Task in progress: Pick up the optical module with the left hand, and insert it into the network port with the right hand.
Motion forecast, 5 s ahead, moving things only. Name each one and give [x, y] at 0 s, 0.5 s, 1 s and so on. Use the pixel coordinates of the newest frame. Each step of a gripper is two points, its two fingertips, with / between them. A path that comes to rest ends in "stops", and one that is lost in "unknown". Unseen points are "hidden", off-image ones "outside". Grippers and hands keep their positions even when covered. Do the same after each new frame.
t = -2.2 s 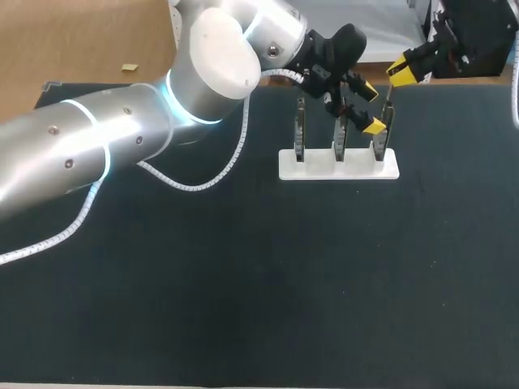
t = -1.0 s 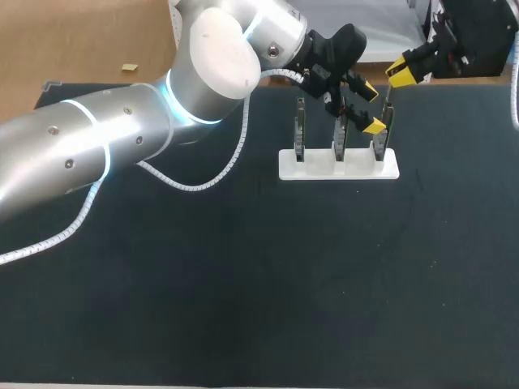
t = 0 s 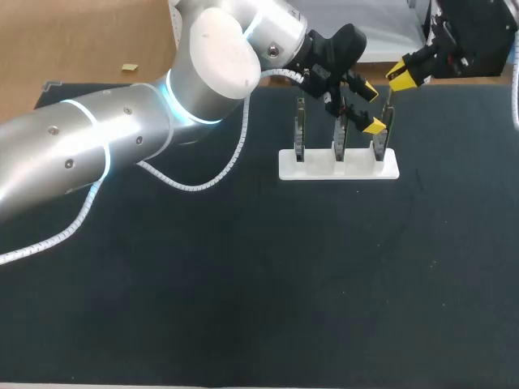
small metal optical module: [390, 95] [390, 95] [390, 96] [389, 96] [390, 96] [390, 96] [390, 96] [390, 96] [390, 98] [389, 103] [387, 107]
robot's right gripper: [391, 87]/[390, 82] [390, 85]/[389, 81] [391, 87]/[389, 82] [391, 89]/[389, 85] [390, 93]/[388, 86] [401, 86]/[390, 63] [398, 69]/[391, 56] [392, 71]/[392, 71] [393, 80]/[393, 79] [391, 94]/[391, 93] [391, 99]/[391, 99]

